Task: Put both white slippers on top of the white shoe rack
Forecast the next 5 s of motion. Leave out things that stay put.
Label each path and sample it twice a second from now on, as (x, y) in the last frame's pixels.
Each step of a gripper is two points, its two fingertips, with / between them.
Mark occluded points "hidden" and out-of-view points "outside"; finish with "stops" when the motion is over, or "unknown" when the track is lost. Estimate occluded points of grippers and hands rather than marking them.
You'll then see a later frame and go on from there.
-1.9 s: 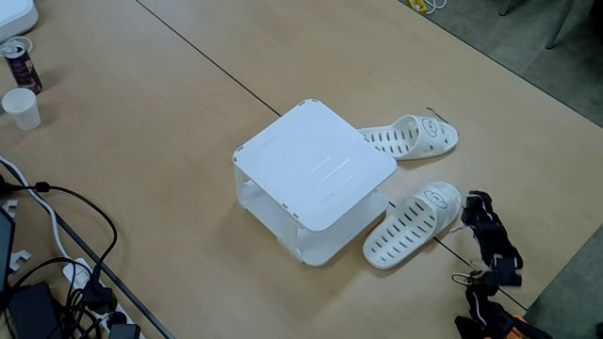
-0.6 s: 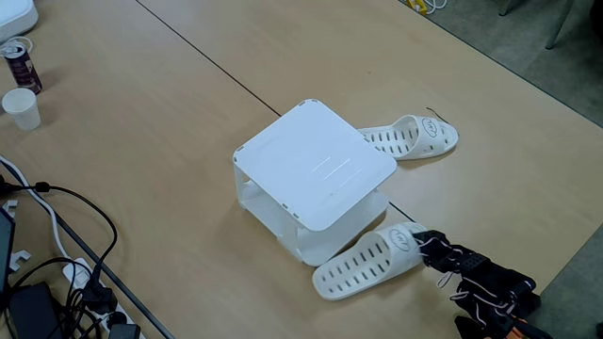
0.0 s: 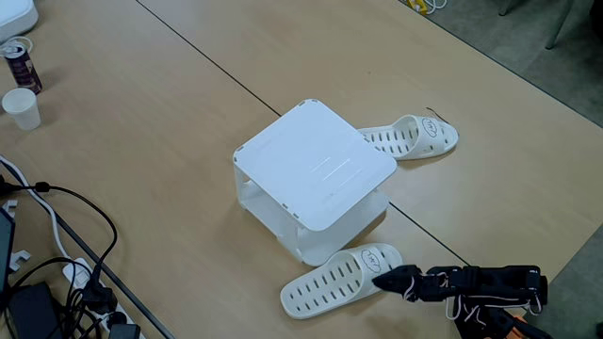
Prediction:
white slipper: (342, 281) (342, 281) (342, 281) (342, 281) (334, 286) (325, 289) (316, 295) (305, 314) (288, 219) (304, 160) (303, 160)
gripper: (372, 282)/(372, 282) (384, 227)/(384, 228) (389, 253)/(389, 254) (380, 249)/(383, 257) (367, 261)/(370, 270) (355, 276)/(359, 284) (346, 283)/(347, 284) (343, 307)/(343, 308) (336, 212)/(335, 213) (341, 158)/(340, 158) (338, 163)/(338, 164)

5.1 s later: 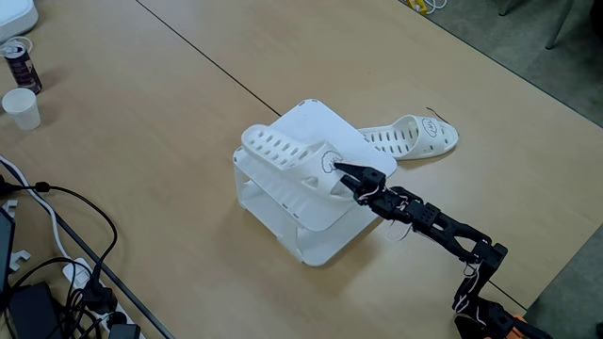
white slipper: (301, 163) (296, 172) (293, 176) stops
gripper: (336, 166)/(335, 167) (327, 176)/(327, 177) (324, 179)/(323, 185) (313, 196)/(313, 203) (317, 192)/(316, 199) (344, 186)/(343, 192) (430, 125)/(426, 131) (435, 116)/(434, 117) (414, 125)/(414, 125) (402, 137)/(401, 138) (419, 142)/(419, 142)

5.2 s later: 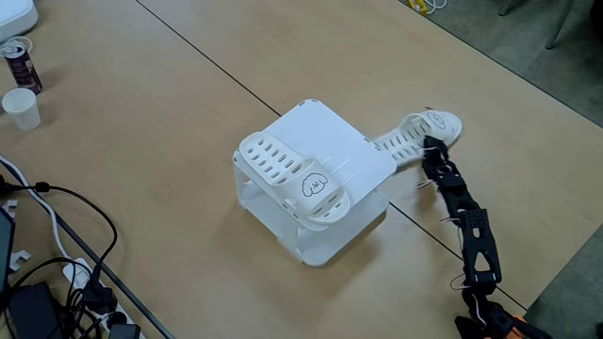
white slipper: (416, 139) (428, 145) (433, 148) (433, 148) (433, 148) (436, 148) (447, 146) (453, 144) stops
gripper: (436, 140)/(436, 141) (453, 141)/(453, 141) (437, 135)/(434, 142) (440, 118)/(436, 126) (454, 129)/(449, 137) (462, 134)/(461, 135) (467, 119)/(466, 120) (471, 112)/(470, 112) (462, 145)/(462, 146) (456, 174)/(456, 174) (459, 187)/(459, 187)

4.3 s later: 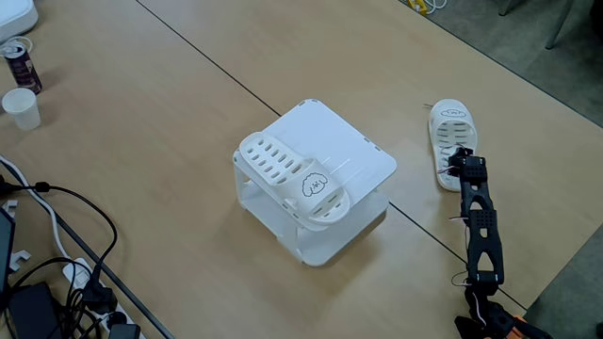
white slipper: (453, 144) (453, 144) (453, 145) (453, 145) (451, 150) (449, 153) (449, 153) (447, 162) (444, 173) stops
gripper: (457, 164)/(457, 165) (456, 187)/(456, 187) (461, 161)/(461, 161) (449, 176)/(449, 177) (452, 191)/(452, 191) (459, 188)/(459, 189) (451, 183)/(451, 184) (449, 195)/(449, 195) (450, 220)/(450, 220) (457, 188)/(457, 189) (456, 157)/(456, 158)

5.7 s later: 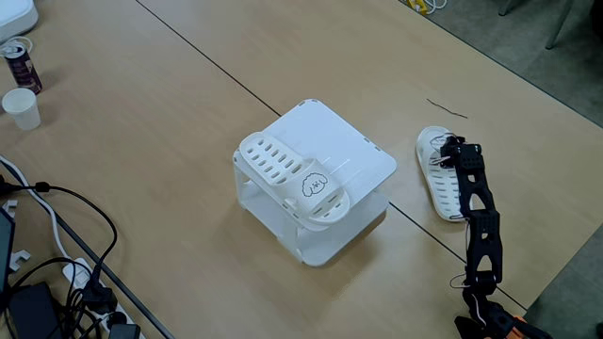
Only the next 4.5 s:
white slipper: (445, 173) (445, 173) (445, 173) (443, 189) (441, 216) (430, 231) (415, 229) (417, 230) stops
gripper: (446, 152)/(445, 159) (445, 142)/(443, 148) (444, 144)/(443, 149) (453, 150)/(453, 152) (453, 177)/(452, 178) (419, 201)/(419, 202) (426, 189)/(426, 196) (407, 196)/(407, 198) (391, 248)/(391, 249) (403, 254)/(403, 255)

